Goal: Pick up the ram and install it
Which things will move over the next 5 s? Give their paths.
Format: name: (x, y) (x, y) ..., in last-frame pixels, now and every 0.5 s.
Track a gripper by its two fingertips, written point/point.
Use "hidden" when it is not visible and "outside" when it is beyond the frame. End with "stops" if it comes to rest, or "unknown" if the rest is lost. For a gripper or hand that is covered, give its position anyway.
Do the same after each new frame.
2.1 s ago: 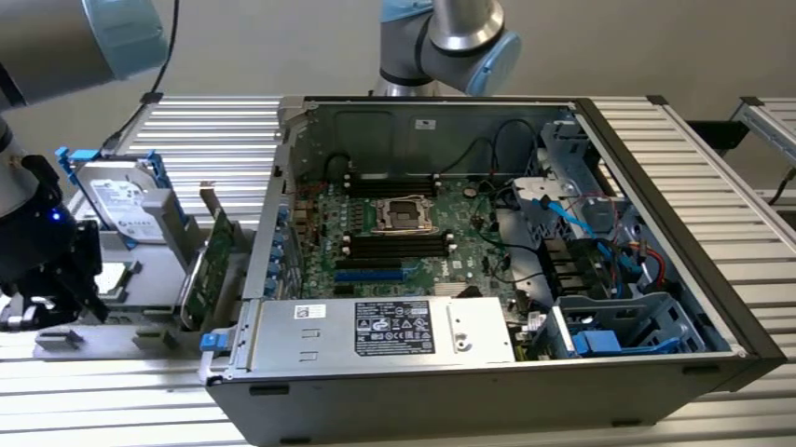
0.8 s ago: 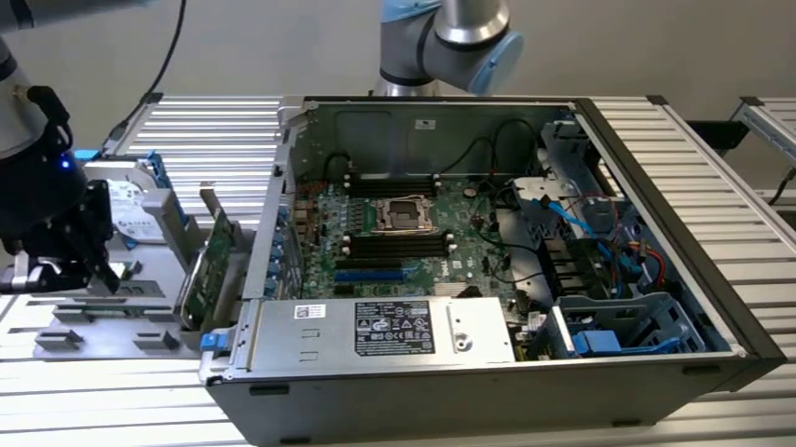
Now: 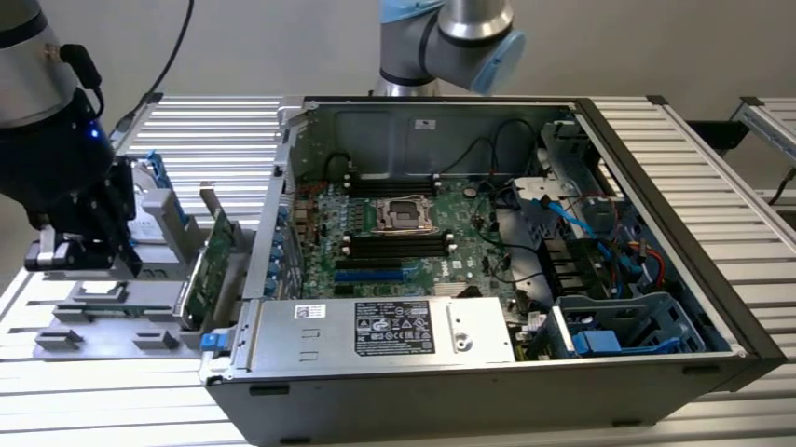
green RAM stick: (114, 272) (122, 261) (129, 251) (136, 241) (143, 230) (149, 218) (155, 207) (162, 196) (174, 186) (196, 180) (217, 173)
gripper: (128, 272)/(127, 275) (142, 264)/(141, 267) (148, 254)/(147, 257) (154, 242)/(153, 245) (160, 230)/(159, 233) (164, 219)/(163, 222) (168, 208)/(167, 210) (175, 194)/(174, 197) (190, 183)/(189, 186) (210, 175)/(209, 177) (233, 169)/(232, 171)

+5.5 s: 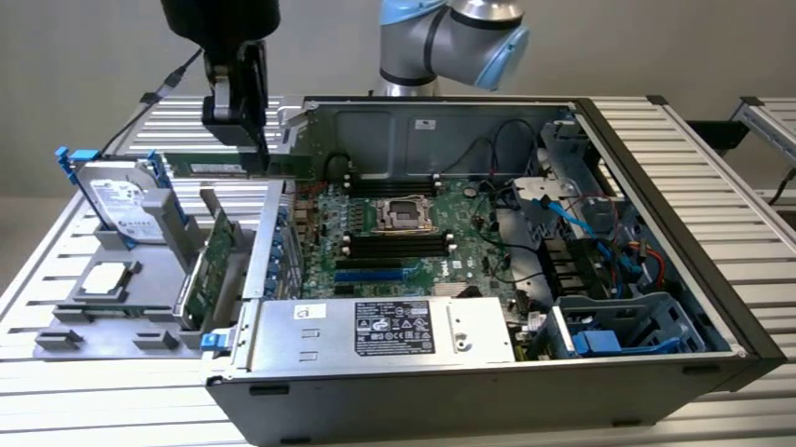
green RAM stick: (239, 166) (266, 163) (289, 161) (313, 159) (338, 158) (358, 157) (374, 157) (384, 157) (391, 158) (395, 158) (399, 158)
gripper: (257, 164)/(256, 166) (281, 162)/(281, 164) (306, 160)/(305, 162) (330, 158)/(330, 160) (354, 156)/(354, 158) (376, 155)/(376, 157) (389, 155)/(389, 157) (398, 155)/(398, 157) (405, 156)/(405, 158) (411, 157)/(411, 159) (416, 157)/(417, 158)

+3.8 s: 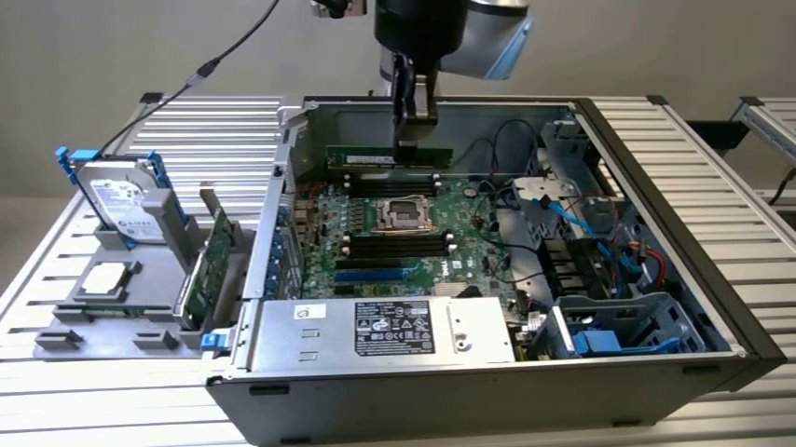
green RAM stick: (389, 158) (393, 158) (397, 158) (401, 159) (405, 159) (405, 161) (405, 165) (405, 168) (404, 171) (404, 176) (403, 182)
gripper: (402, 155)/(403, 157) (409, 156)/(409, 158) (414, 157)/(414, 159) (418, 156)/(418, 158) (418, 156)/(418, 158) (418, 156)/(418, 158) (418, 157)/(418, 158) (417, 163)/(418, 165) (417, 169)/(417, 171) (416, 175)/(417, 177) (416, 181)/(416, 183)

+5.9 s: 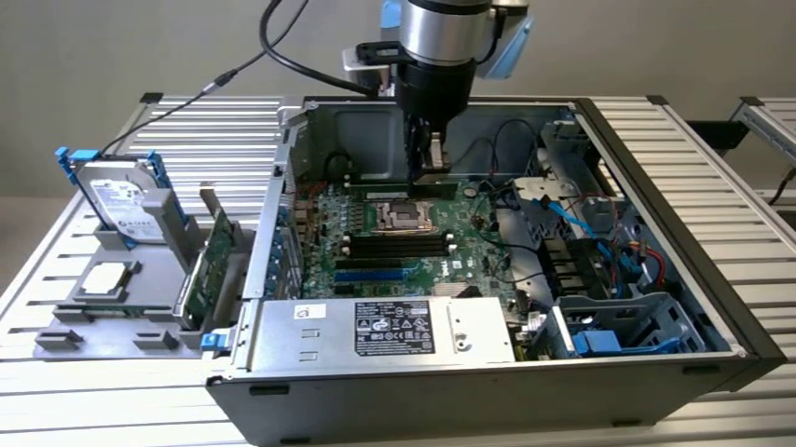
green RAM stick: (402, 192) (402, 198) (402, 203) (402, 209) (401, 213) (401, 218) (401, 223) (400, 227) (400, 229) stops
gripper: (415, 191)/(415, 193) (414, 196)/(415, 198) (414, 202)/(414, 204) (413, 207)/(414, 209) (413, 212)/(413, 214) (413, 217)/(413, 219) (412, 222)/(413, 224) (412, 225)/(413, 227) (412, 230)/(413, 232) stops

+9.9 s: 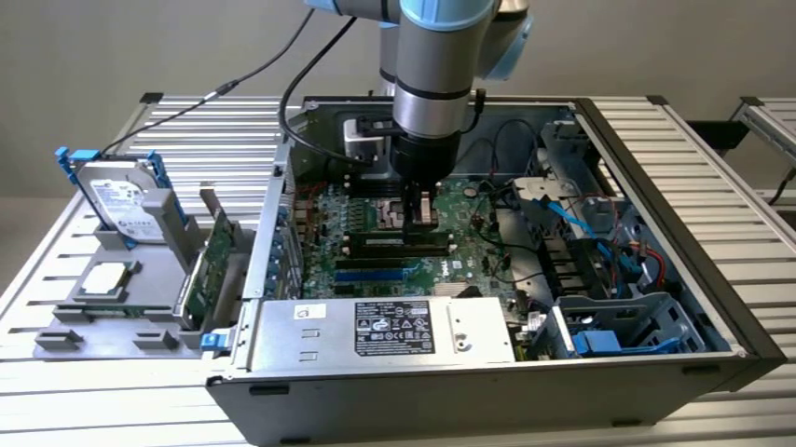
gripper: (410, 238)/(411, 240) (410, 239)/(411, 241) (410, 240)/(411, 242) (410, 241)/(411, 243) (410, 242)/(411, 244) (410, 243)/(411, 245) (409, 239)/(411, 248) (408, 234)/(412, 253) (407, 227)/(411, 249) (404, 222)/(408, 244) (403, 220)/(407, 242)

